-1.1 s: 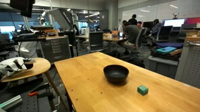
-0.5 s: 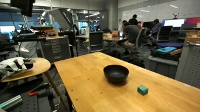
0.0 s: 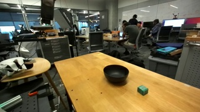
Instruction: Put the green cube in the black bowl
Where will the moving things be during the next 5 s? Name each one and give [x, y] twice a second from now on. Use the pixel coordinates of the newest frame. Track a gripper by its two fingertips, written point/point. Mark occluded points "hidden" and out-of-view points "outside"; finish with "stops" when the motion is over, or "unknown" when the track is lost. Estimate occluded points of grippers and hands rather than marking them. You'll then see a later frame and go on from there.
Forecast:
green cube: [143, 90] [143, 90] [143, 90] [143, 90] [143, 90] [143, 90] [143, 90] [143, 90] [143, 90] [145, 91] [149, 88]
gripper: [47, 18]/[46, 24] [80, 35]/[72, 35] [104, 47]/[94, 43] [120, 59]/[109, 54] [135, 69]/[122, 63] [144, 78]/[130, 70] [152, 83]/[136, 75] [155, 91]/[139, 81] [152, 95]/[137, 85] [150, 99]/[140, 92] [153, 94]/[146, 90]

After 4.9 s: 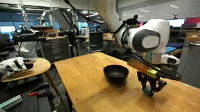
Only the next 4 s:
green cube: [148, 91] [151, 81] [144, 69] [130, 67] [118, 68] [113, 70] [112, 72] [112, 74] [112, 76]
gripper: [152, 96]/[144, 91] [155, 86]/[148, 82] [148, 74]/[141, 71] [132, 71]/[126, 68] [119, 71]/[115, 68] [115, 73]/[110, 71] [115, 75]/[109, 71] [118, 68]/[108, 63] [117, 55]/[108, 51]

